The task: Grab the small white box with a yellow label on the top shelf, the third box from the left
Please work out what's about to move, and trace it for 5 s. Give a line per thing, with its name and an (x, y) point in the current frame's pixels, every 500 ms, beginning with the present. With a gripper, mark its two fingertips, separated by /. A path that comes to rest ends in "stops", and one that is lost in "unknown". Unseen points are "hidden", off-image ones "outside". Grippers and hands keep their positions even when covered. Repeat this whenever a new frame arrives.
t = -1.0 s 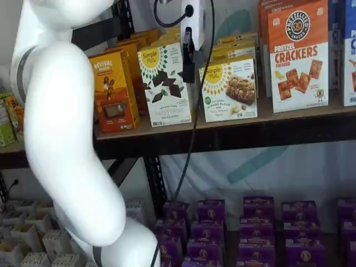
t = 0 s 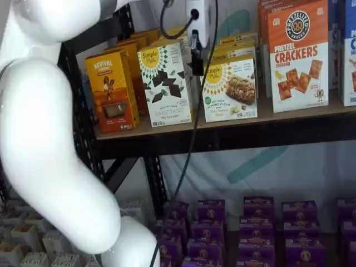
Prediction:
white almond flour bar box with yellow label: (229, 90) (229, 90) (229, 90) (229, 90) (229, 90) (229, 90) (228, 90) (228, 90) (228, 91) (227, 89) (215, 95)
gripper: (199, 74)/(205, 51) (212, 81)/(217, 60) (213, 85)/(217, 67) (214, 87)/(218, 72) (215, 91)/(219, 77) (216, 91)/(219, 80) (217, 91)/(219, 82) (218, 91)/(220, 82) (218, 91)/(220, 84) (217, 88)/(219, 83) (205, 93)/(208, 88)

